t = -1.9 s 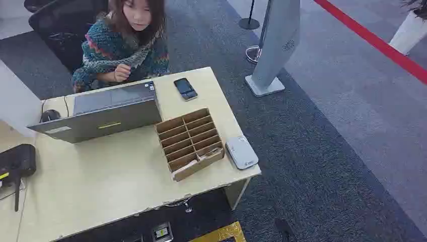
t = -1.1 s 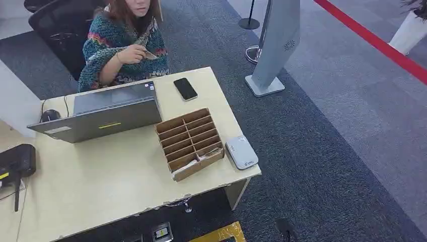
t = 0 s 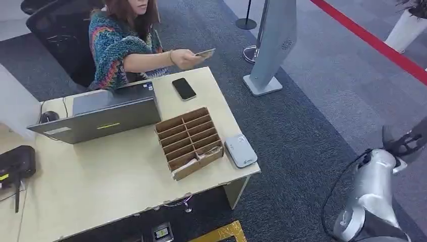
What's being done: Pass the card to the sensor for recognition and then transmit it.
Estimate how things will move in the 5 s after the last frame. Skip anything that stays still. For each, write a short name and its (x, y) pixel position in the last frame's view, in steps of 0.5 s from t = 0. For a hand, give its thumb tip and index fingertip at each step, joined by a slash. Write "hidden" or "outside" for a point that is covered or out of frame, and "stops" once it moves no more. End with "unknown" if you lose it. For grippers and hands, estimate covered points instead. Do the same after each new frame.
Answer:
beige printed card: (205, 53) (214, 56) (199, 63) (189, 73) (188, 75) (193, 67) (218, 75) (247, 96) (254, 121) (245, 136) (240, 142)
right robot hand: (384, 126)/(424, 119) (380, 13)/(405, 0) (259, 53)/(263, 17) (186, 77)/(178, 34) (187, 74)/(181, 48) (193, 69)/(189, 54) (216, 79)/(216, 66) (244, 100)/(246, 89) (252, 125)/(253, 115) (242, 140)/(244, 130) (236, 145)/(237, 137)
human hand on the left: (201, 57)/(204, 59) (206, 57)/(205, 61) (192, 63)/(192, 66) (184, 71)/(186, 75) (185, 77)/(188, 80) (191, 53)/(191, 59) (154, 15)/(157, 15) (143, 14)/(148, 12) (142, 15)/(147, 13) (139, 18)/(144, 16) (134, 22)/(138, 17)

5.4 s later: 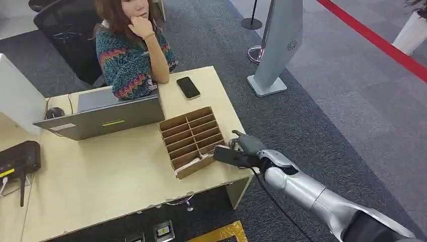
beige printed card: (236, 146) (236, 147) (236, 126) (242, 76) (215, 35) (197, 55) (182, 78) (169, 96) stops
right robot hand: (233, 148)/(232, 142) (233, 150)/(232, 142) (233, 129)/(234, 121) (239, 79)/(239, 70) (211, 39)/(211, 27) (194, 60)/(195, 48) (197, 71)/(201, 40) (203, 96)/(208, 49) (211, 139)/(216, 102) (208, 158)/(208, 126) (197, 164)/(193, 132)
human hand on the left: (129, 26)/(133, 17) (129, 27)/(134, 19) (135, 21)/(140, 14) (226, 45)/(228, 49) (209, 48)/(212, 46) (195, 61)/(197, 66) (178, 76)/(182, 79) (157, 59)/(163, 60) (136, 2)/(145, 0) (130, 2)/(139, 0) (128, 3)/(135, 0)

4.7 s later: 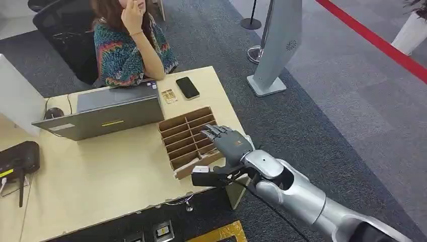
yellow printed card: (212, 153) (212, 153) (212, 153) (212, 153) (212, 153) (212, 153) (212, 153) (212, 154) (213, 155) (211, 132) (209, 103)
right robot hand: (204, 165)/(202, 132) (199, 165)/(194, 133) (203, 165)/(199, 135) (207, 163)/(204, 134) (211, 161)/(210, 132) (211, 166)/(207, 136) (207, 166)/(206, 134) (211, 162)/(209, 146) (213, 162)/(212, 151) (212, 138)/(209, 127) (209, 108)/(206, 97)
human hand on the left: (129, 3)/(137, 0) (132, 6)/(138, 2) (137, 9)/(142, 5) (136, 10)/(141, 5) stops

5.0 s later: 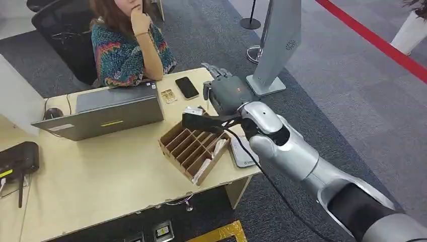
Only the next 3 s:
yellow printed card: (209, 103) (189, 65) (178, 45) (175, 74) (172, 91) hidden (169, 90)
right robot hand: (209, 108)/(206, 97) (191, 71)/(187, 60) (179, 53)/(174, 41) (185, 54)/(185, 17) (217, 37)/(236, 1) (319, 41)/(378, 8) (351, 170)/(384, 150)
human hand on the left: (133, 11)/(140, 6) (187, 45)/(189, 42) (175, 51)/(179, 55) (170, 74)/(175, 78) (168, 86)/(174, 89) (178, 90)/(185, 95) (170, 118)/(181, 121)

